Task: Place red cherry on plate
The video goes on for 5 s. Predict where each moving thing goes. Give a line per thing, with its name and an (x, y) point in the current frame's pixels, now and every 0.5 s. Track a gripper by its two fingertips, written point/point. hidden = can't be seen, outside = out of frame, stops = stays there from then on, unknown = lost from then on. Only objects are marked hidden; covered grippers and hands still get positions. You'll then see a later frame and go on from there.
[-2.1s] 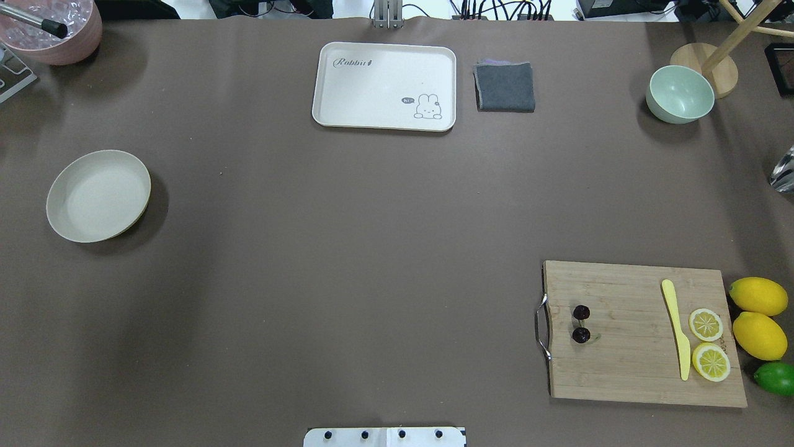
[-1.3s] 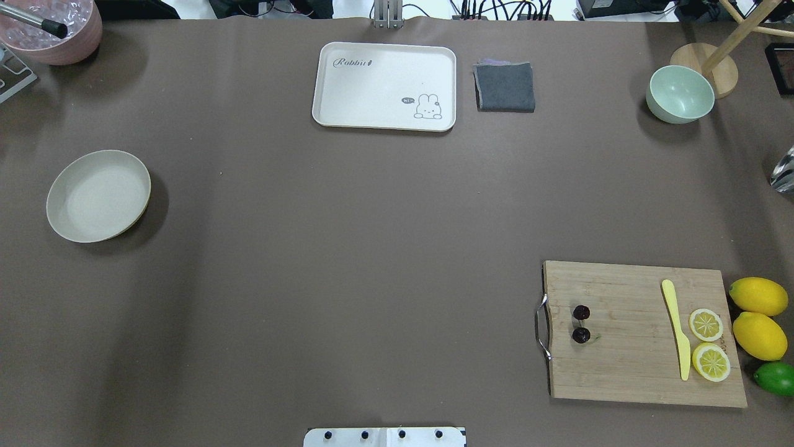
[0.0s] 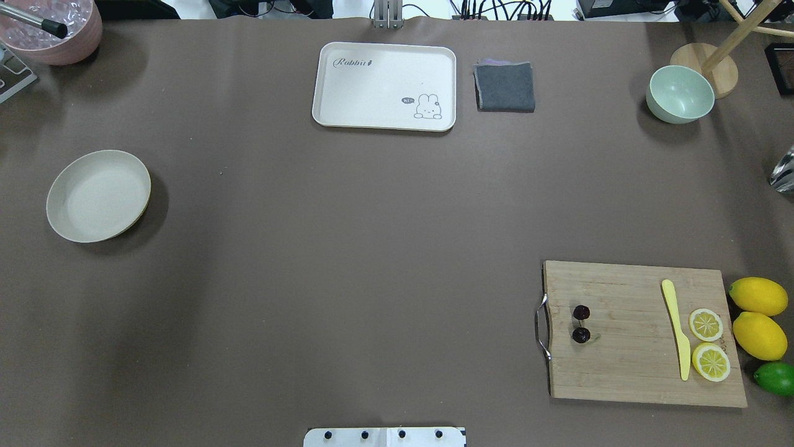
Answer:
round cream plate: (98, 196) (98, 196) (98, 196) (98, 196) (98, 196) (98, 196) (98, 196) (98, 196) (98, 196) (100, 197) (128, 181)
robot's left gripper: outside outside outside outside outside (12, 168)/(49, 170) (34, 185)/(69, 189) (46, 194)/(68, 197) (49, 197)/(65, 199) (59, 200)/(63, 200) (59, 170)/(61, 170)

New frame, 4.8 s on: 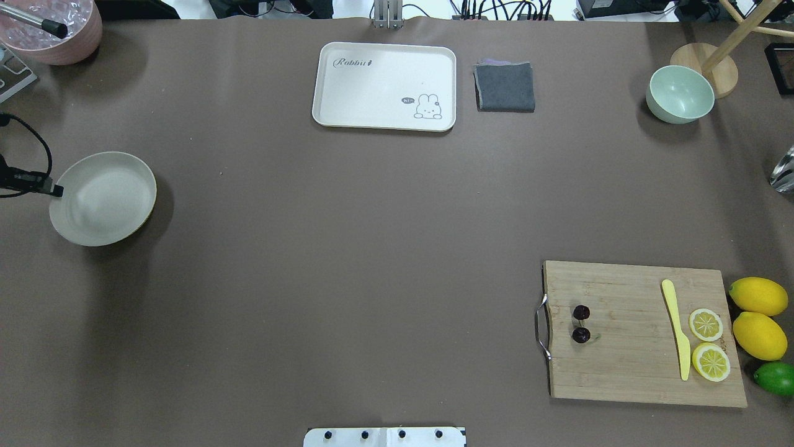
round cream plate: (103, 199) (161, 158) (224, 144) (298, 189) (372, 233) (387, 245) stops
robot's left gripper: (61, 191)/(62, 191) (76, 139)/(78, 139) (196, 144)/(198, 144) (299, 200)/(301, 199) (336, 246)/(338, 246) (334, 250)/(336, 250) (333, 247)/(335, 246) (318, 238)/(341, 233) (287, 204)/(330, 196) (252, 178)/(296, 180) (238, 169)/(282, 174)
robot's right gripper: outside outside outside outside outside (771, 162)/outside (689, 177)/(742, 187) (616, 212)/(667, 224) (558, 251)/(607, 264) (551, 280)/(601, 291) (566, 299)/(615, 306)

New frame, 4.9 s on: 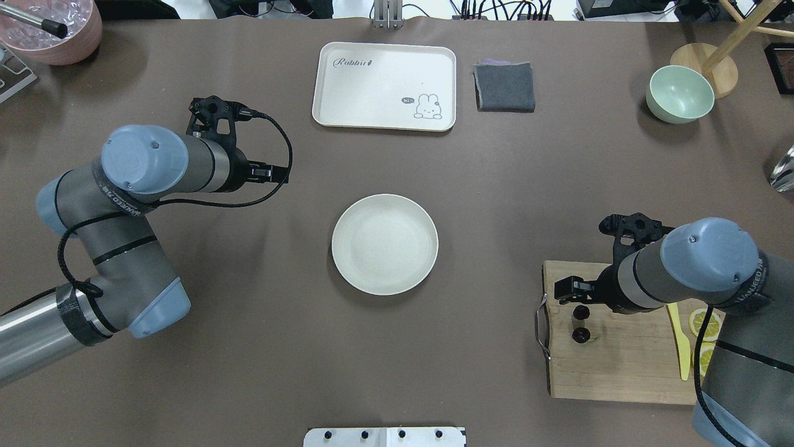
pair of dark red cherries: (581, 324) (581, 324) (565, 308) (548, 290) (527, 271) (454, 237) (406, 234) (391, 242) stops
robot's left gripper: (238, 169)/(282, 175) (237, 169)/(281, 175) (238, 169)/(281, 175) (229, 156)/(273, 162) (158, 132)/(203, 139) (45, 104)/(96, 113) outside/(24, 104) outside/(2, 110) outside outside outside
robot's right gripper: (563, 297)/(612, 304) (569, 307)/(613, 312) (573, 315)/(596, 318) (572, 305)/(583, 306) (528, 264)/(539, 266) (451, 225)/(461, 227) (405, 223)/(415, 225) (391, 238)/(401, 239) (395, 202)/(433, 208) (498, 156)/(550, 161) (700, 157)/(757, 160)

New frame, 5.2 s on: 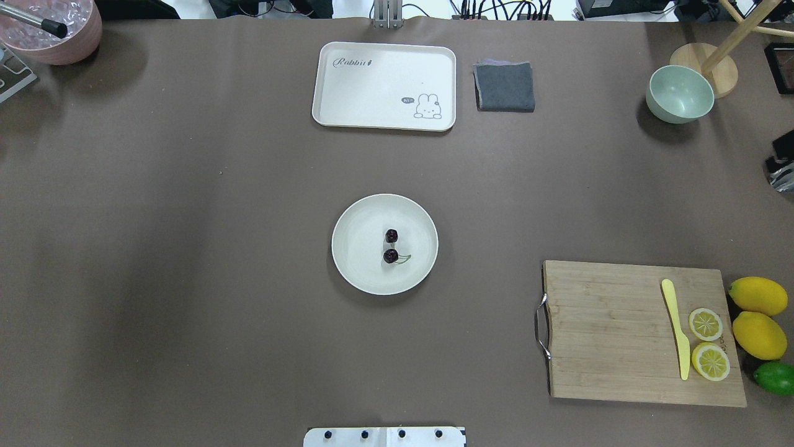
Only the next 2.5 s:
robot's right gripper: (774, 167)/outside outside outside outside stops

